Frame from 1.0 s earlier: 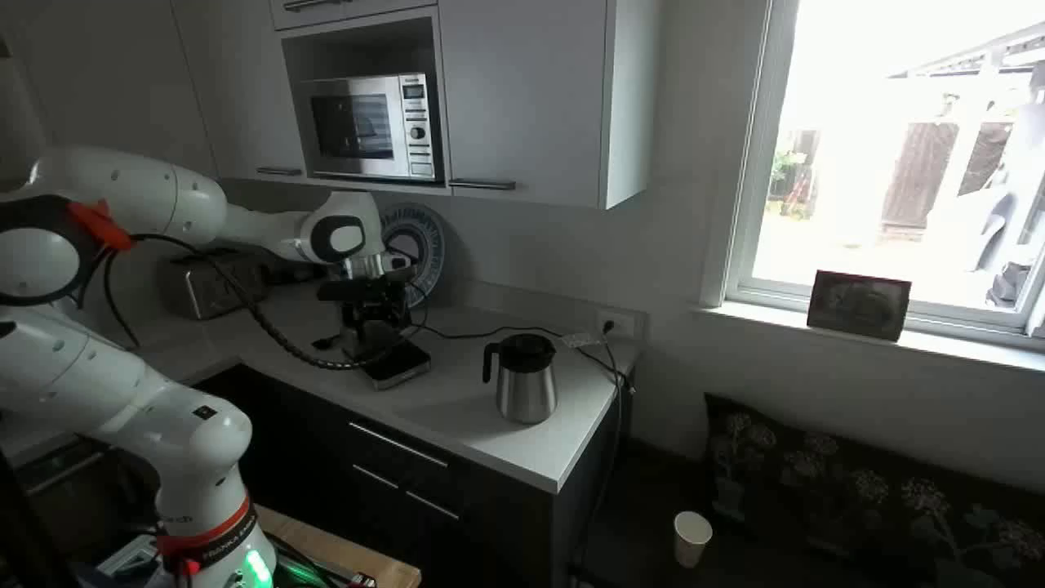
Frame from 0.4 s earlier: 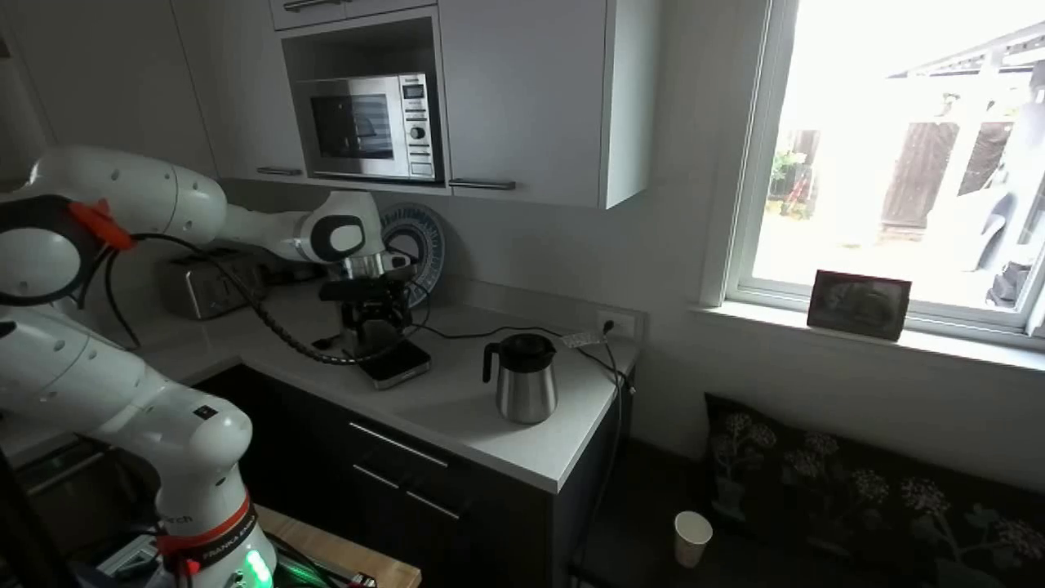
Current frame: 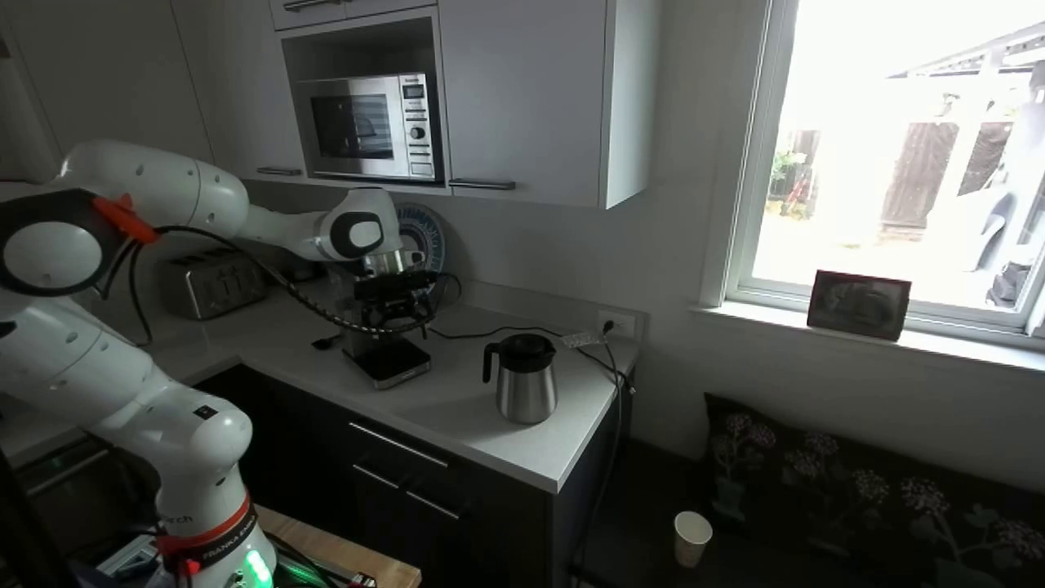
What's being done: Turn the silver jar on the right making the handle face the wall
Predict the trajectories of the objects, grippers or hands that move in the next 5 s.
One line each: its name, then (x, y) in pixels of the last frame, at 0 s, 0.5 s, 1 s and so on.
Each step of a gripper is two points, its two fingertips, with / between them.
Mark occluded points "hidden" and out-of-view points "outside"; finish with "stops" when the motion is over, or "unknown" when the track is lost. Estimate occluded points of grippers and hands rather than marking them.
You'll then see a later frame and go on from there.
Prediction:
silver jar with black handle: (522, 379) (522, 379) (522, 379) (522, 379) (522, 379) (522, 379) (522, 379) (522, 379) (521, 384) (515, 392) (503, 394)
gripper: (426, 339)/(388, 348) (462, 334)/(427, 348) (476, 331)/(443, 345) (489, 328)/(465, 348) (493, 334)/(478, 356) (494, 336)/(481, 358) (497, 340)/(488, 358) (497, 346)/(492, 355) (500, 345)/(493, 353) stops

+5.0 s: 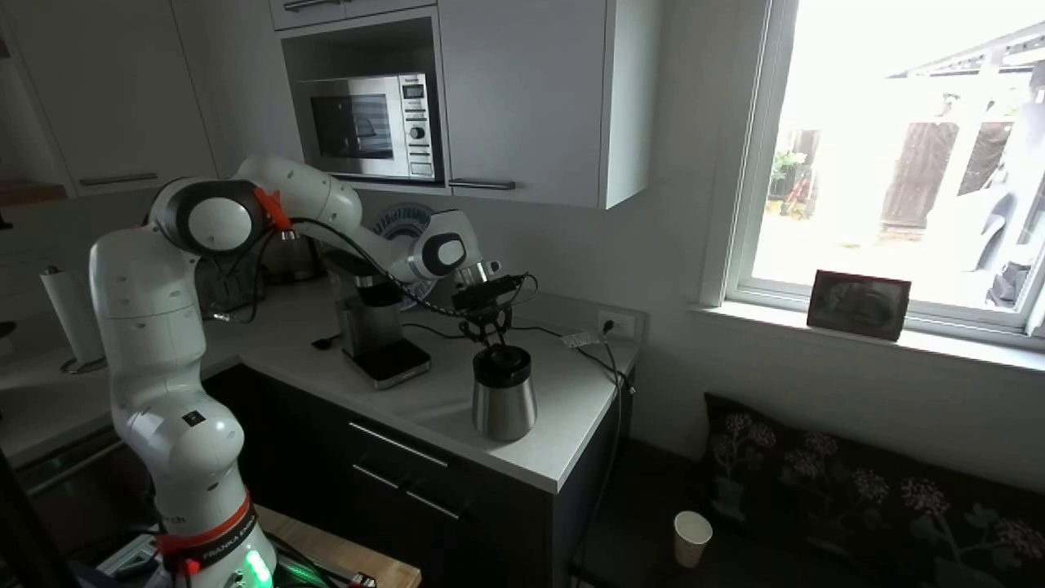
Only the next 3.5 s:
gripper: (505, 348)/(494, 353) (511, 346)/(499, 348) (519, 343)/(508, 343) (523, 342)/(510, 342) (529, 330)/(500, 330) (519, 314)/(489, 313) (507, 314)/(475, 311) (501, 311)/(468, 307)

